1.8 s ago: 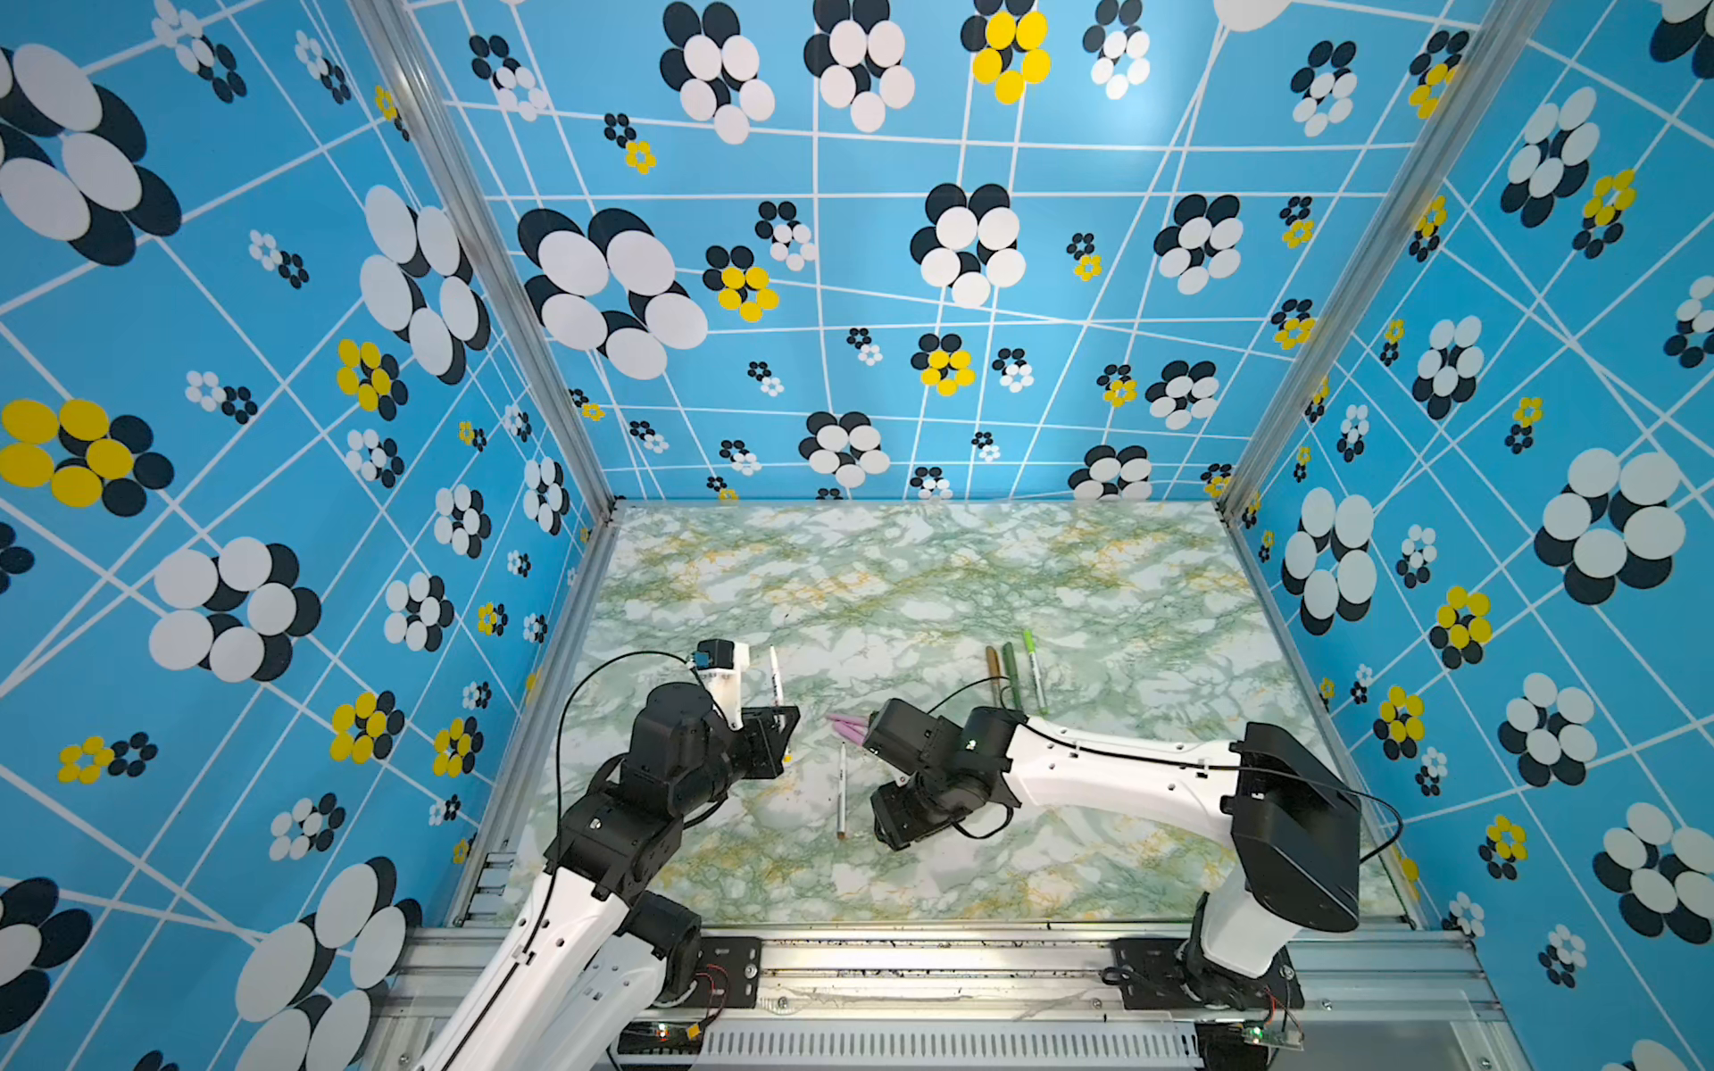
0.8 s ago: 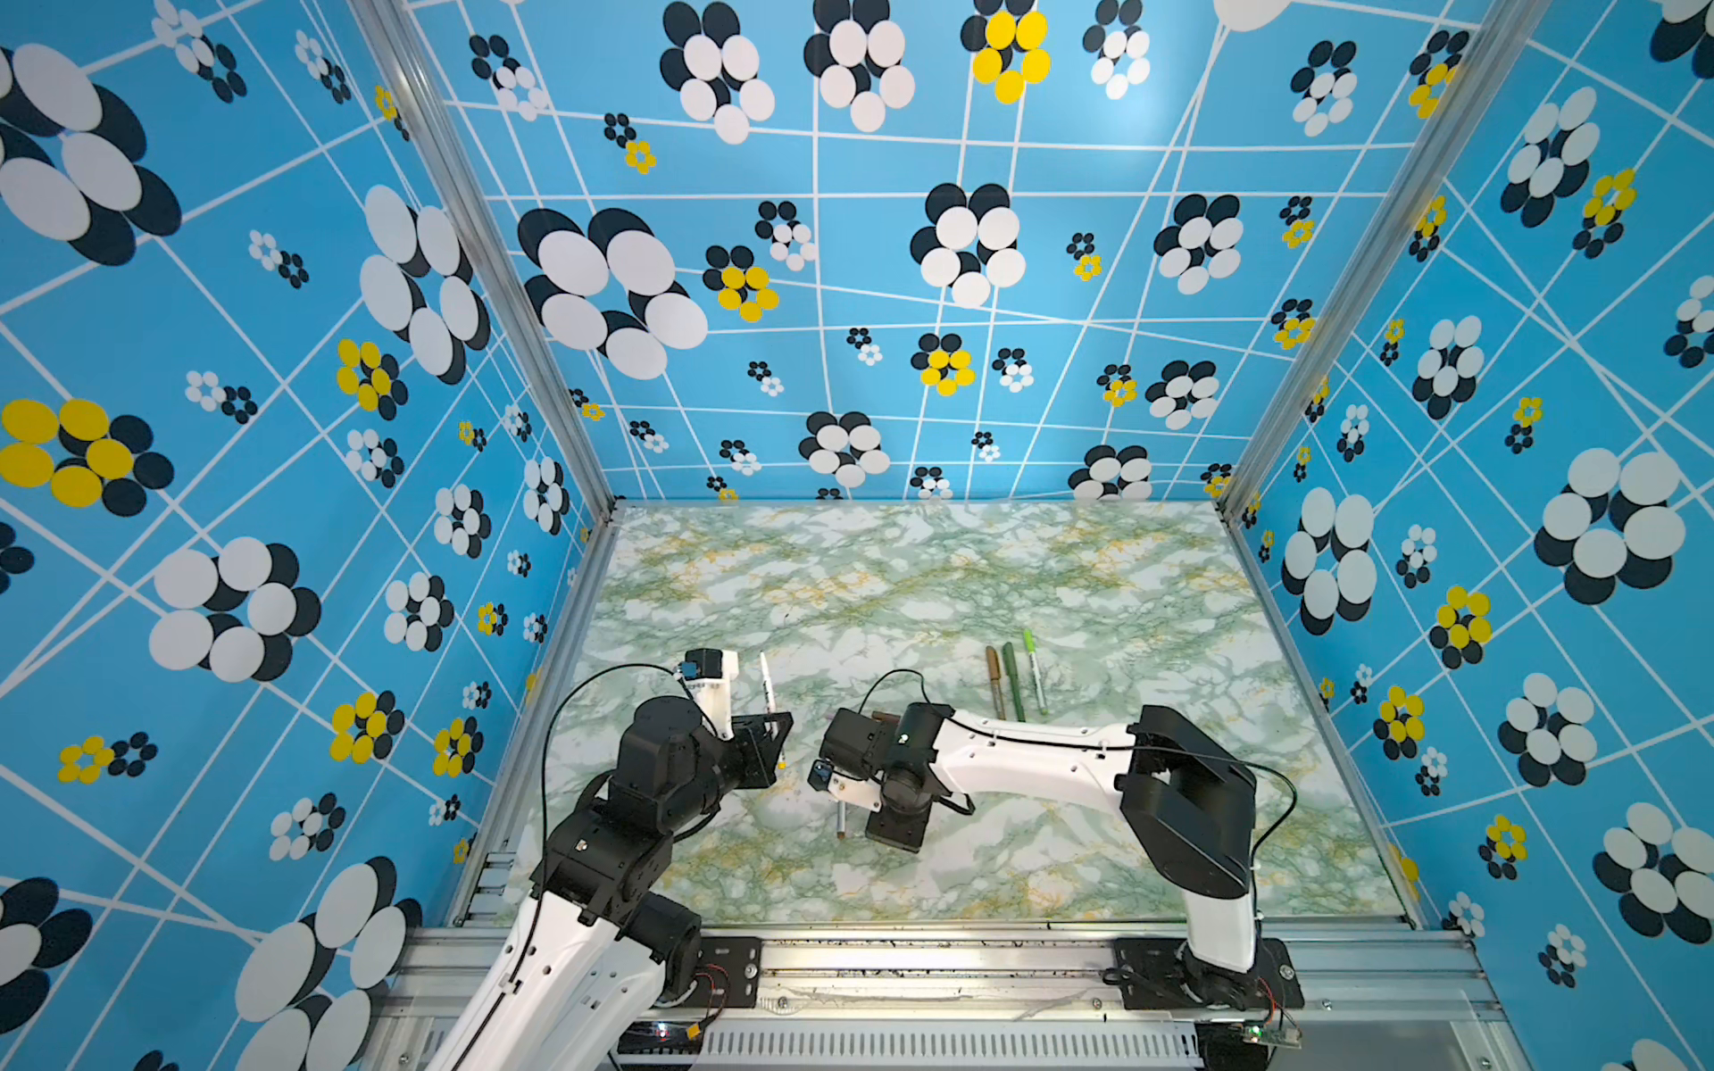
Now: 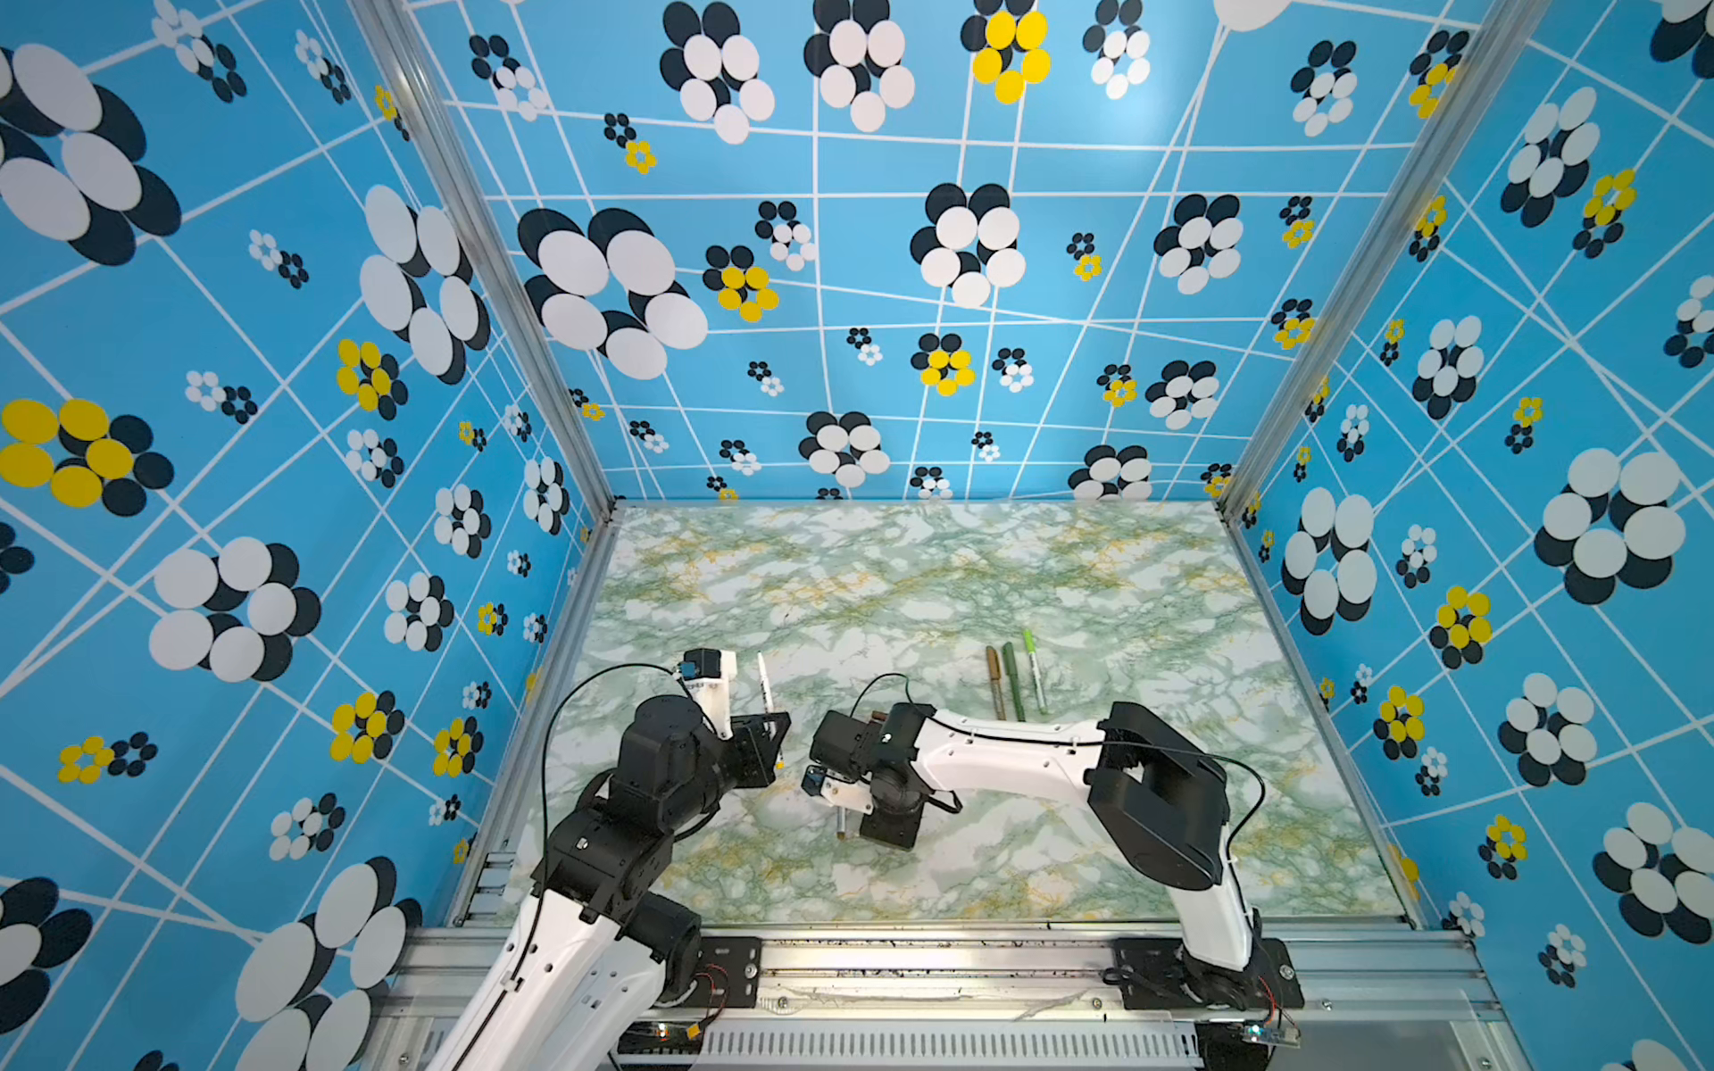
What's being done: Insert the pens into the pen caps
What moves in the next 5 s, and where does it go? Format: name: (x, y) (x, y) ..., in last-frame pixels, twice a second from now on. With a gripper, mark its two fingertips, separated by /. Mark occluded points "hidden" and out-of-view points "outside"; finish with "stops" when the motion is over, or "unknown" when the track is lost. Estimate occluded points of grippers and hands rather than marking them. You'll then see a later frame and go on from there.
white pen with yellow tip: (766, 693) (766, 696) (754, 697) (742, 699) (769, 697) (806, 693) (876, 713) (893, 713) (891, 712) stops
yellow pen cap: hidden hidden hidden hidden hidden hidden (919, 643) (910, 650) (901, 657) stops
robot's left gripper: (782, 719)/(788, 719) (781, 722)/(786, 721) (760, 722)/(765, 721) (760, 722)/(765, 721) (761, 720)/(766, 719) (818, 719)/(823, 719) (897, 752)/(902, 754) (896, 741)/(901, 743) (896, 740)/(901, 742) (893, 735)/(899, 737) (888, 727)/(894, 729)
robot's right gripper: (888, 841)/(896, 811) (885, 836)/(890, 819) (883, 842)/(890, 818) (878, 836)/(884, 819) (870, 826)/(872, 821) (912, 725)/(917, 724) (918, 640)/(921, 642) (910, 636)/(913, 638) (899, 644)/(902, 646) (889, 654)/(892, 656) (882, 660)/(885, 661)

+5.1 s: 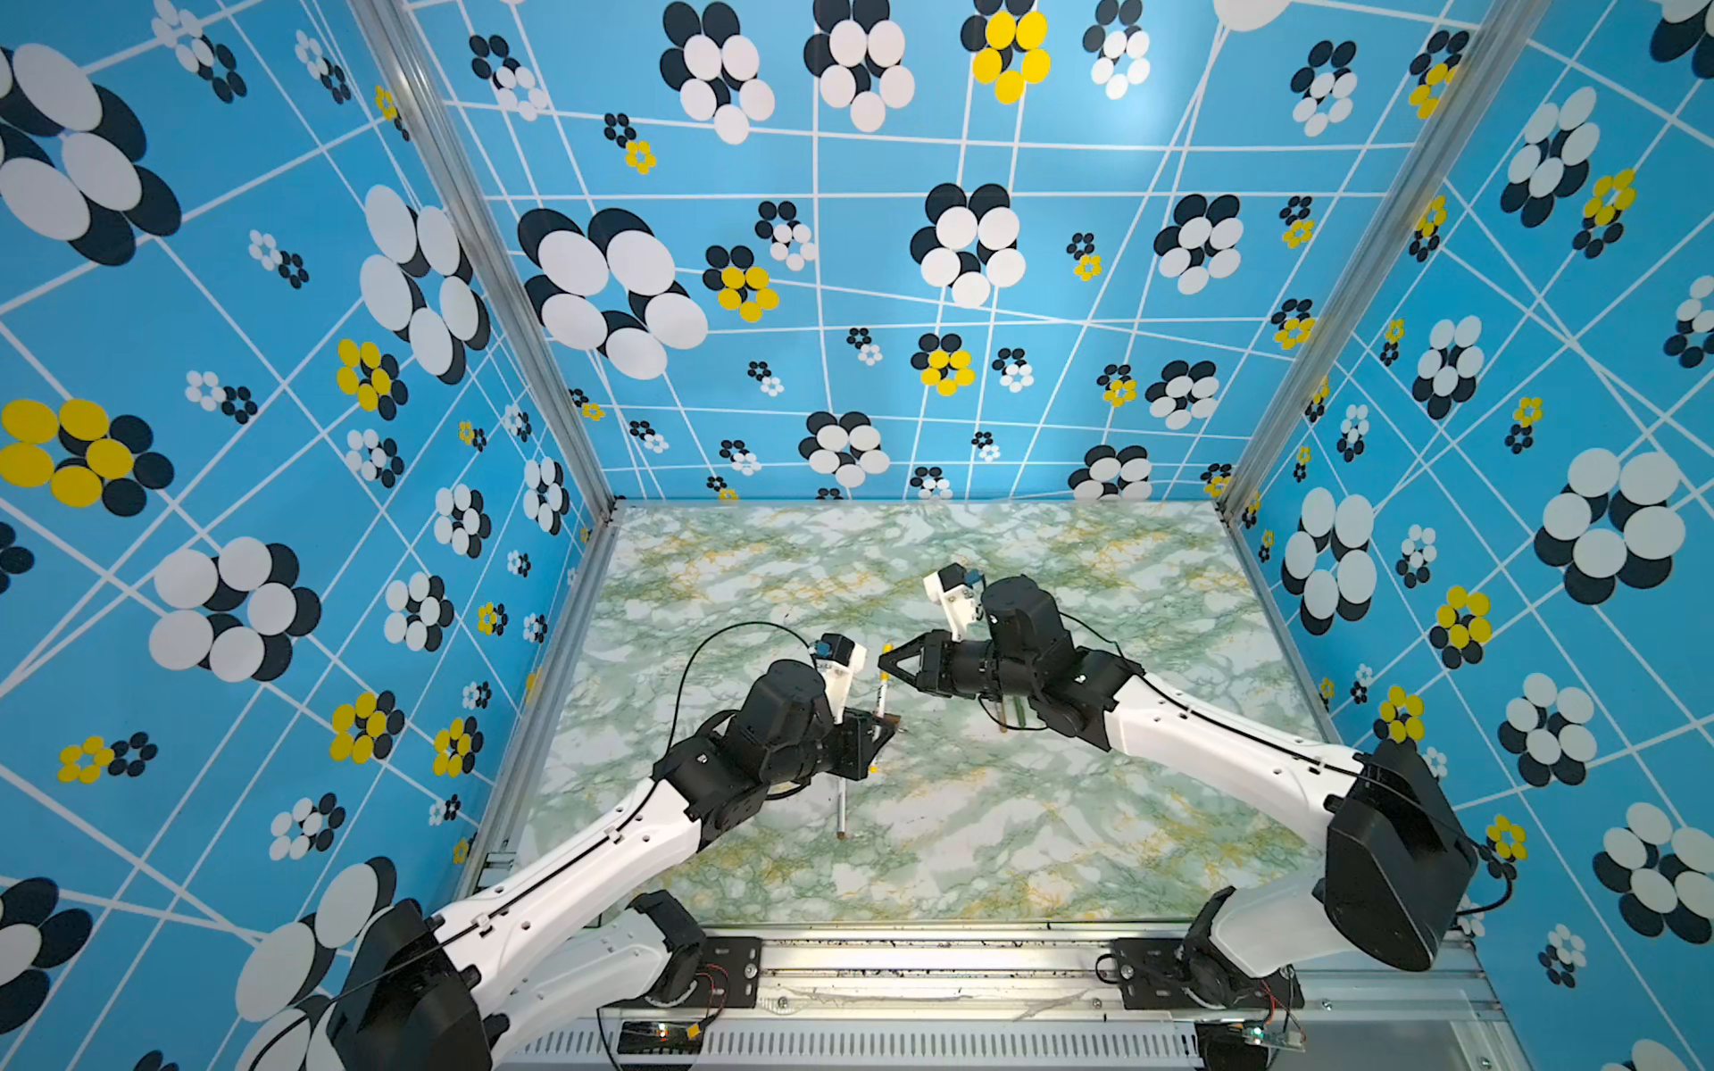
white pen with yellow tip: (878, 707) (870, 693) (870, 691) (877, 680) (888, 662) (905, 655) (930, 664) (954, 675) (968, 690) (981, 702) (982, 703)
yellow pen cap: (886, 659) (876, 640) (876, 640) (881, 631) (889, 617) (906, 611) (934, 620) (956, 627) hidden hidden hidden
robot's left gripper: (887, 726)/(892, 727) (880, 708)/(885, 709) (879, 707)/(884, 708) (890, 693)/(895, 694) (907, 672)/(912, 673) (909, 670)/(913, 671) (892, 678)/(915, 679) (864, 699)/(891, 700) (856, 700)/(883, 701) (850, 696)/(877, 697) (843, 695)/(870, 695)
robot's right gripper: (880, 662)/(884, 664) (870, 651)/(873, 651) (870, 651)/(873, 652) (878, 635)/(882, 636) (881, 646)/(889, 647) (891, 648)/(895, 648) (909, 634)/(913, 635) (953, 676)/(957, 677) (960, 689)/(965, 689) (978, 699)/(982, 699) (978, 698)/(983, 698)

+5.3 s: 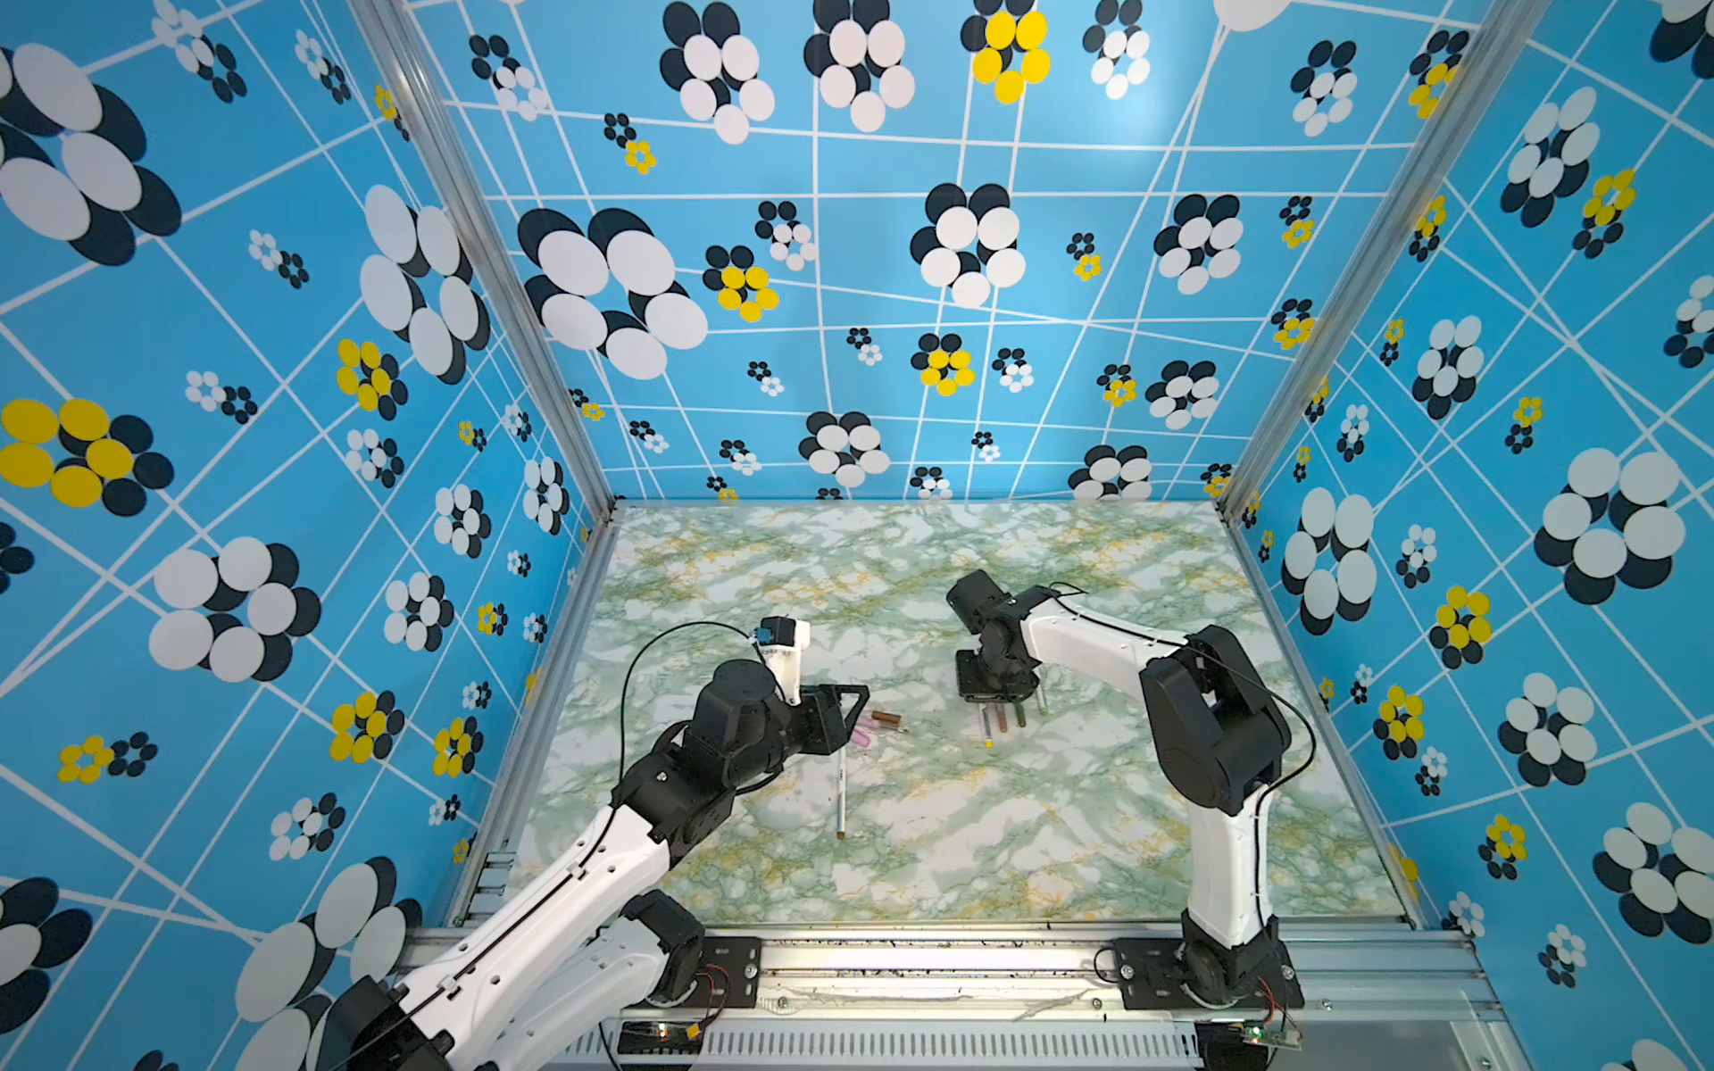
white pen with brown end: (841, 795) (841, 795) (841, 795) (841, 795) (841, 795) (849, 790) (859, 783) (867, 767) (870, 737) (872, 712) (871, 710)
robot's left gripper: (840, 692)/(867, 692) (825, 689)/(855, 687) (779, 684)/(821, 675) (730, 725)/(773, 704) (724, 732)/(768, 709) (722, 731)/(767, 708) (724, 732)/(770, 709) (789, 738)/(829, 720) (844, 758)/(882, 749) (872, 759)/(901, 753) (886, 744)/(895, 742)
robot's right gripper: (977, 697)/(987, 696) (967, 673)/(987, 673) (897, 694)/(915, 683) (851, 768)/(874, 748) (840, 793)/(864, 773) (841, 785)/(857, 771) (848, 780)/(852, 776) (883, 761)/(887, 759) (892, 730)/(896, 730) (876, 710)/(879, 710) (875, 714)/(879, 714)

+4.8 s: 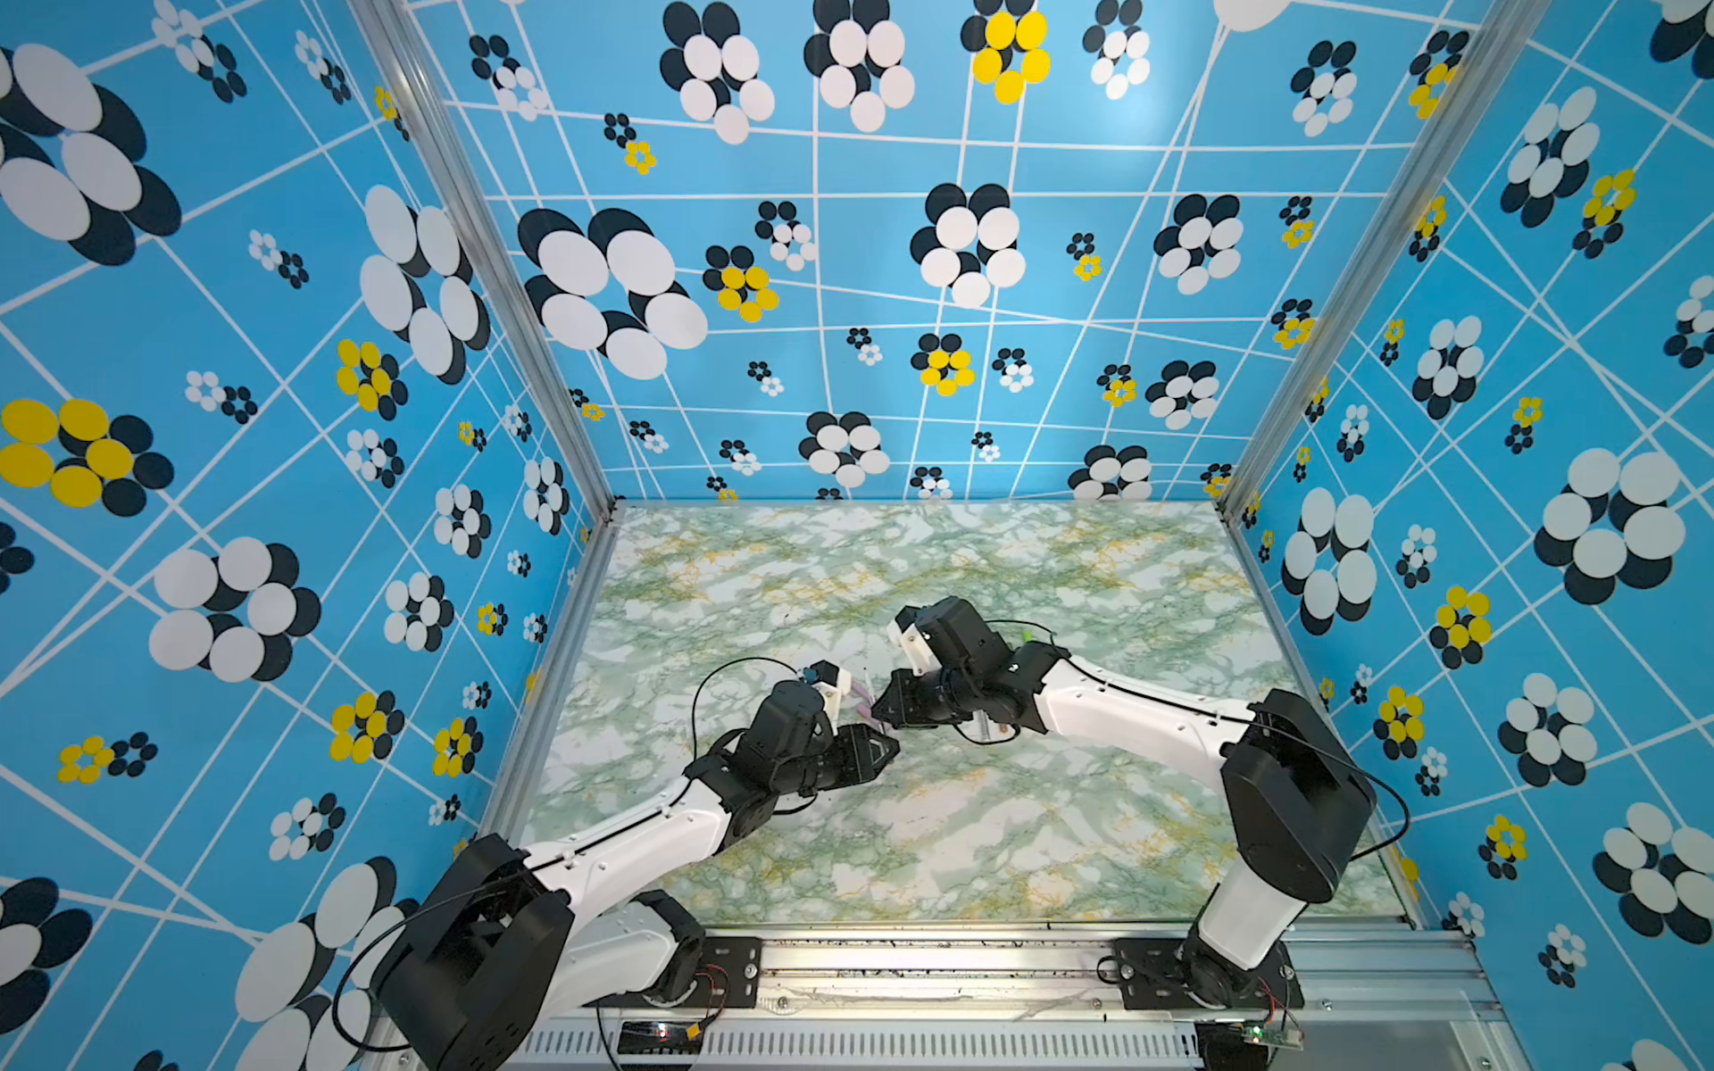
white pen with brown end: (870, 710) (873, 710) (873, 707) (873, 702) (883, 711) (918, 743) (980, 758) (980, 758) hidden hidden hidden
robot's left gripper: (881, 752)/(897, 748) (886, 741)/(891, 740) (886, 742)/(890, 741) (884, 740)/(889, 739) (882, 741)/(887, 740) (877, 740)/(889, 739) (853, 741)/(880, 738) (895, 748)/(929, 752) (972, 780)/(1005, 793) (974, 784)/(995, 792) (971, 777)/(976, 779)
robot's right gripper: (874, 711)/(878, 711) (877, 711)/(880, 712) (872, 708)/(889, 709) (870, 699)/(882, 699) (875, 700)/(878, 700) (872, 697)/(873, 698) (946, 718)/(965, 718) (1023, 717)/(1045, 721) (1095, 683)/(1115, 696) stops

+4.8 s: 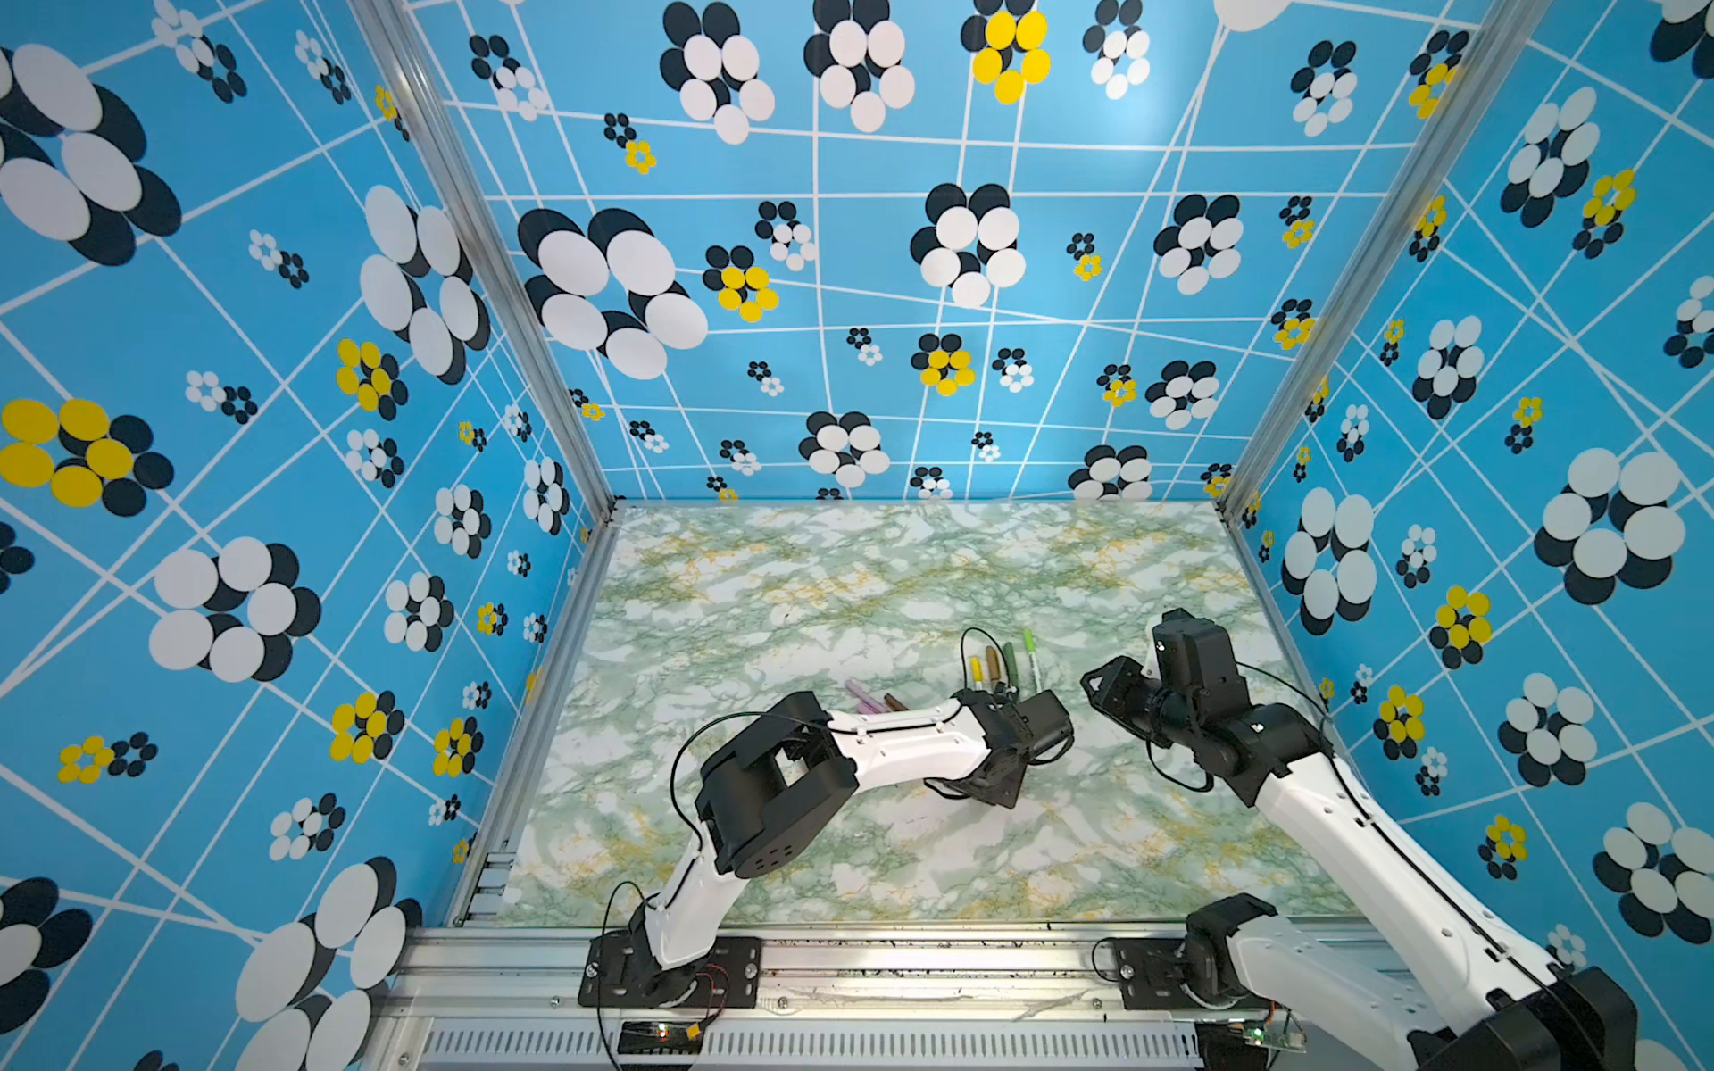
white pen with brown end: hidden hidden hidden (964, 680) (964, 687) (953, 688) (938, 684) (872, 696) (816, 710) (798, 716) (794, 715)
robot's left gripper: (972, 780)/(983, 784) (958, 770)/(963, 772) (947, 753)/(952, 755) (952, 721)/(957, 722) (961, 718)/(966, 719) (949, 717)/(960, 719) (947, 714)/(952, 714) (888, 715)/(893, 715) (828, 746)/(833, 745) (814, 748)/(819, 747) (811, 746)/(816, 745)
robot's right gripper: (1085, 679)/(1104, 691) (1088, 678)/(1106, 690) (1062, 681)/(1086, 693) (996, 651)/(1021, 658) (952, 652)/(972, 658) (945, 652)/(948, 654) (922, 660)/(925, 661) (919, 638)/(936, 642) (909, 675)/(931, 673) (877, 687)/(902, 692) (868, 695)/(892, 704)

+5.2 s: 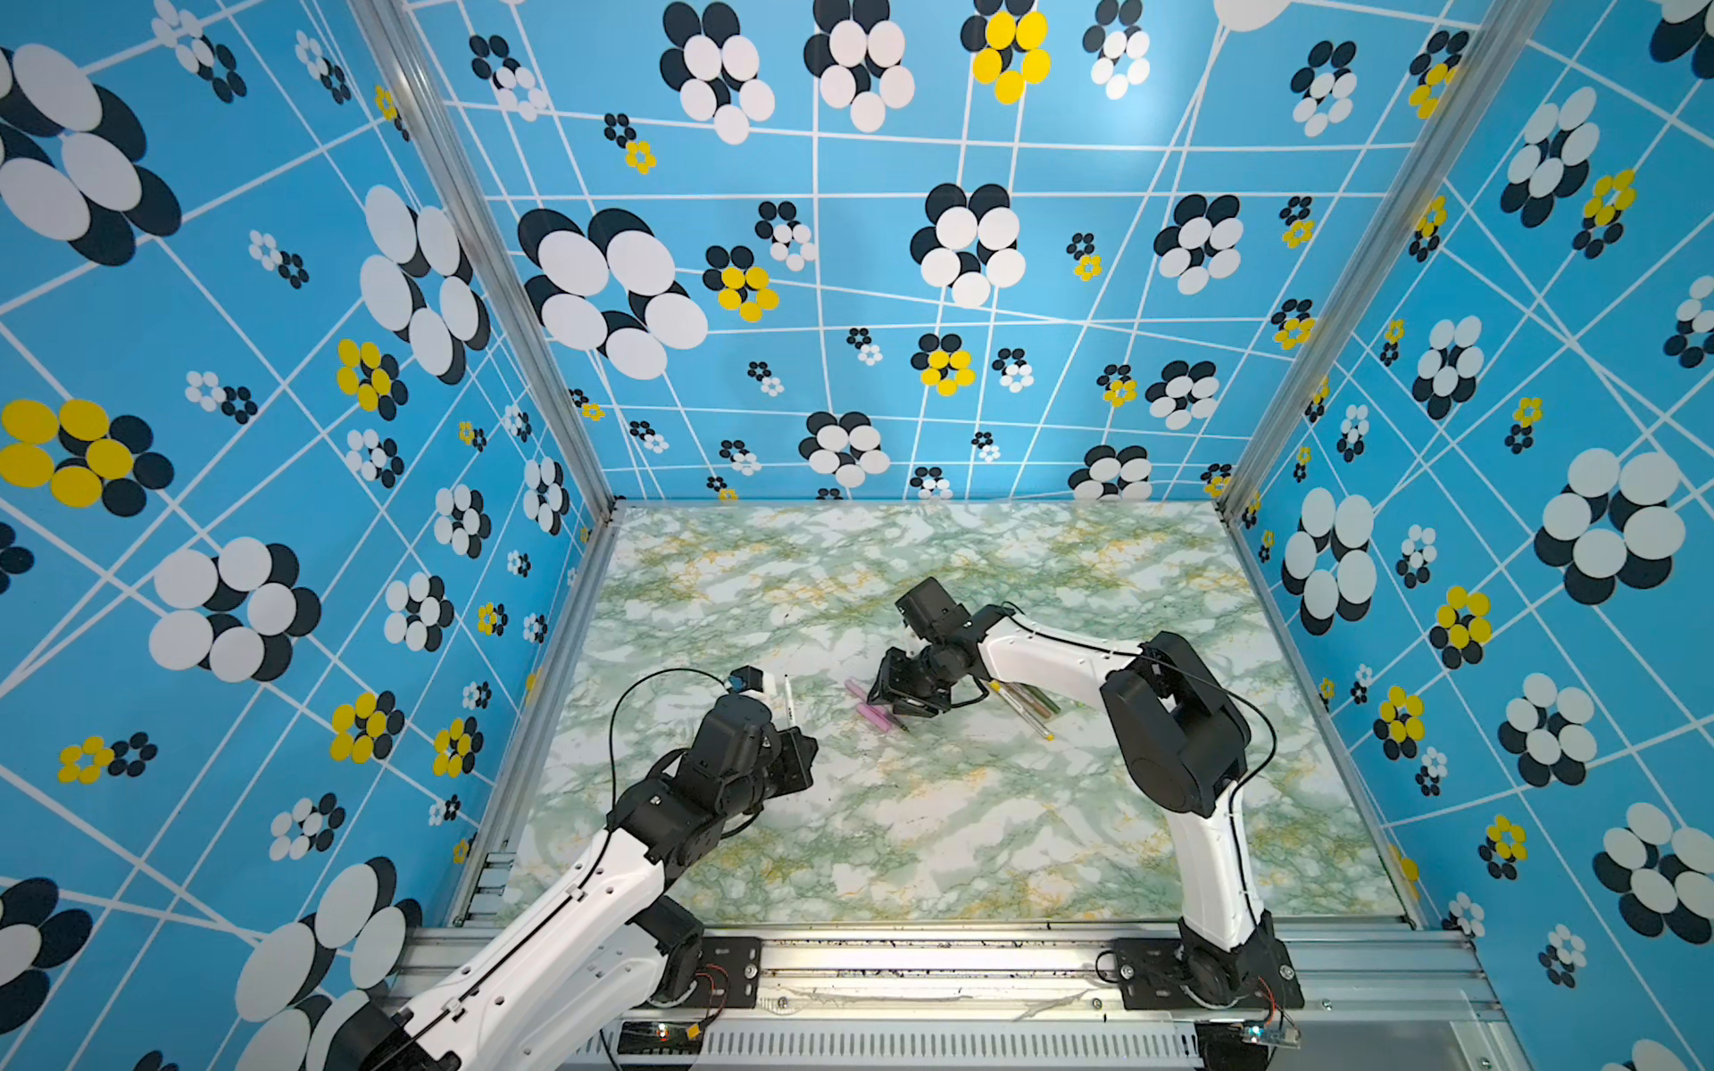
white pen with brown end: (793, 715) (793, 715) (793, 715) (792, 715) (789, 712) (785, 710) (785, 710) (787, 711) (798, 715) (866, 715) (884, 718)
brown pen cap: hidden hidden hidden (916, 680) hidden hidden hidden hidden hidden (923, 650) (903, 643)
robot's left gripper: (810, 747)/(815, 745) (811, 748)/(815, 746) (812, 749)/(816, 748) (810, 748)/(815, 746) (806, 743)/(810, 741) (802, 739)/(807, 738) (802, 739)/(806, 738) (803, 740)/(808, 738) (812, 744)/(817, 742) (882, 752)/(887, 753) (896, 752)/(900, 754)
robot's right gripper: (869, 700)/(893, 709) (872, 702)/(896, 710) (894, 681)/(920, 691) (913, 674)/(936, 681) (908, 674)/(931, 677) (912, 682)/(933, 679) (918, 687)/(937, 684) (924, 687)/(930, 687) (934, 693)/(940, 692) (918, 640)/(922, 642) (899, 632)/(902, 634)

